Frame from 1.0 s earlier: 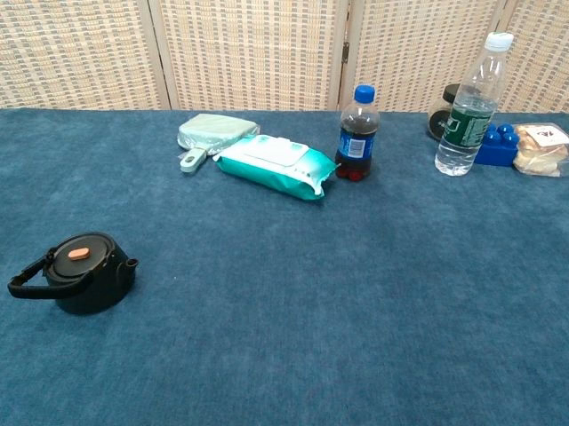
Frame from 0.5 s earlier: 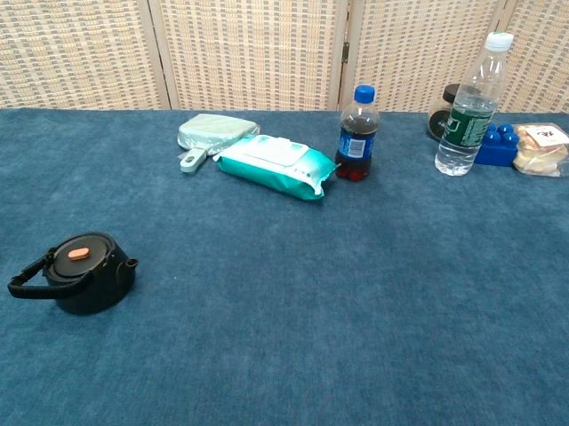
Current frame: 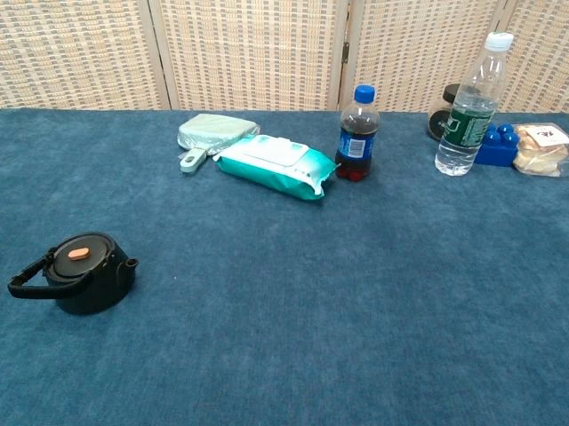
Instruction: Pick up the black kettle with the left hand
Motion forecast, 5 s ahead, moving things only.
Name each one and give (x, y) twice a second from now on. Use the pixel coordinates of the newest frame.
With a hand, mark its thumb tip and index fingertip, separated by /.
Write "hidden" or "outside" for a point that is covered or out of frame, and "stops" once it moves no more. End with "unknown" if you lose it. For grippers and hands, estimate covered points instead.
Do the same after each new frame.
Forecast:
black kettle: (86, 273) (86, 273) (86, 273) (88, 268) (100, 247) stops
left robot hand: outside (0, 297)/(31, 185) (34, 298)/(94, 199) (43, 292)/(94, 201) (42, 263)/(84, 183) (28, 274)/(77, 205) (37, 293)/(86, 227) (38, 302)/(81, 244) (35, 304)/(73, 252) (33, 309)/(68, 261) (42, 319)/(73, 273)

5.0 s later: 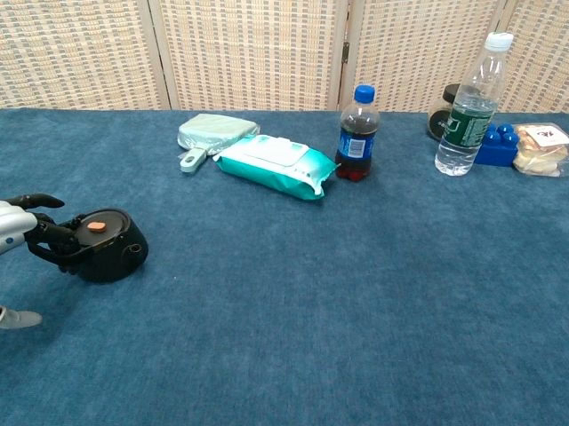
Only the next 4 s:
black kettle: (101, 246) (102, 249) (104, 255) (107, 263) (70, 285) (44, 255) (39, 245) (39, 242) (33, 240)
left robot hand: (42, 319)/(73, 273) (55, 330)/(80, 289) (67, 328)/(47, 297) (90, 302)/(37, 264) (89, 239)/(16, 228) (64, 222)/(0, 204) (59, 192)/(0, 191) (54, 179)/(0, 190) (48, 191)/(0, 191)

